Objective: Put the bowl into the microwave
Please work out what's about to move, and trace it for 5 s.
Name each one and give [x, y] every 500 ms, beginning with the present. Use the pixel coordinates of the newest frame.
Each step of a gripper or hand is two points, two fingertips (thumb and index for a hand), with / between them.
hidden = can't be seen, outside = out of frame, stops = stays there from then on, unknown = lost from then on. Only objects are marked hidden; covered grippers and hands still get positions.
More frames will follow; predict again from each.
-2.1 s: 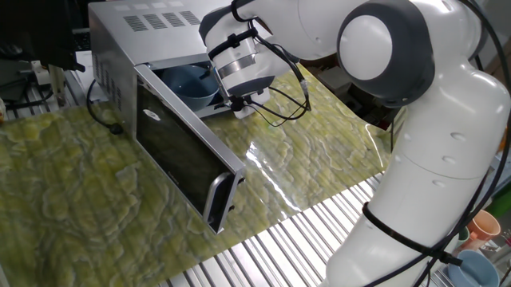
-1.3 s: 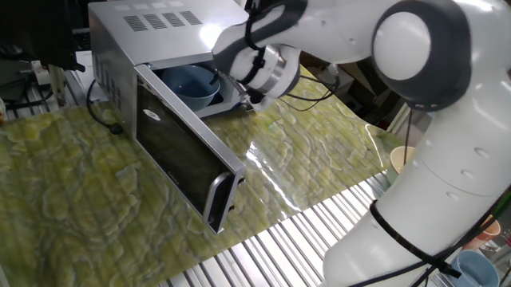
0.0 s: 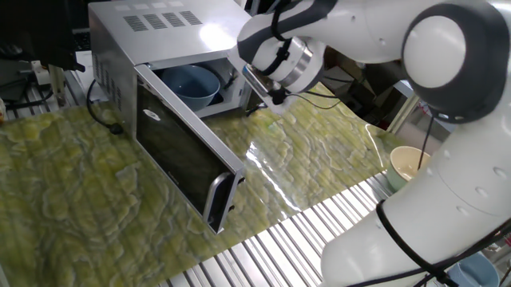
human hand: outside outside outside outside outside outside [74, 60]/[107, 82] [75, 90]/[106, 110] [40, 45]/[73, 61] outside outside
gripper: [244, 113]/[225, 90] [254, 119]/[231, 99] [255, 122]/[230, 105] [256, 126]/[229, 114] [256, 127]/[229, 118] [256, 127]/[229, 118] [256, 127]/[229, 118] [243, 133]/[243, 133] [241, 136]/[241, 136] [234, 135]/[234, 135] [228, 131]/[228, 131]

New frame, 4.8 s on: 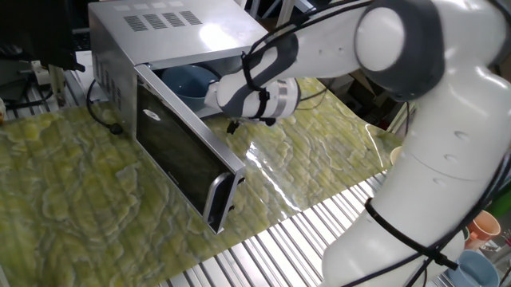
gripper: [230, 132]/[230, 132] [226, 131]/[226, 131] [224, 132]/[224, 132] [220, 124]/[220, 124] [215, 123]/[215, 123] [214, 119]/[214, 119] [213, 112]/[213, 112] [212, 111]/[212, 111] [208, 108]/[208, 108] [207, 107]/[207, 107] [206, 104]/[206, 104]

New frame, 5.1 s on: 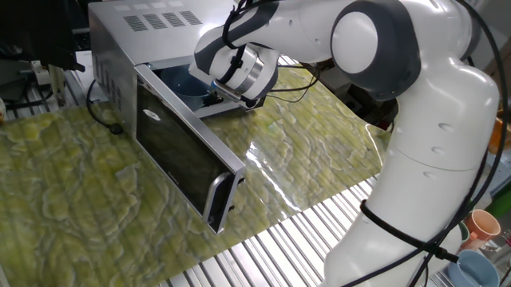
gripper: [206, 104]/[206, 104] [205, 103]/[205, 103] [204, 103]/[204, 103] [209, 111]/[209, 111] [214, 116]/[214, 116] [226, 121]/[226, 121] [236, 121]/[236, 121] stops

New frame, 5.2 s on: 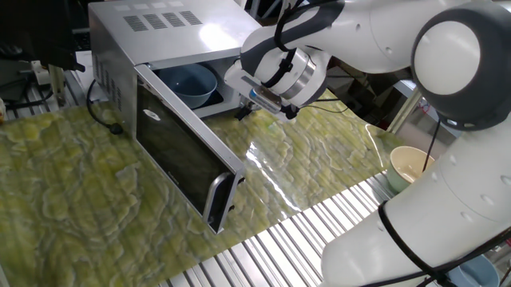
gripper: [237, 118]/[237, 118] [237, 118]/[237, 118] [238, 116]/[238, 116] [238, 117]/[238, 117] [238, 114]/[238, 114] [237, 115]/[237, 115] [235, 116]/[235, 116] [232, 117]/[232, 117] [231, 118]/[231, 118] [223, 112]/[223, 112] [222, 113]/[222, 113]

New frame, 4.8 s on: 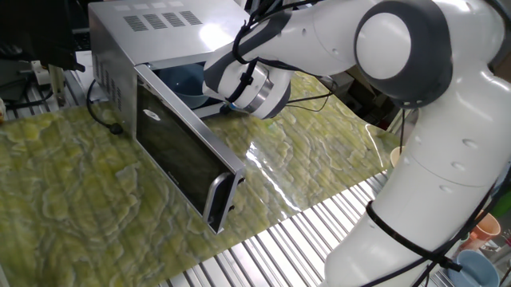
gripper: [222, 112]/[222, 112] [220, 113]/[220, 113] [215, 112]/[215, 112] [214, 113]/[214, 113] [214, 106]/[214, 106] [214, 106]/[214, 106] [213, 103]/[213, 103] [212, 101]/[212, 101] stops

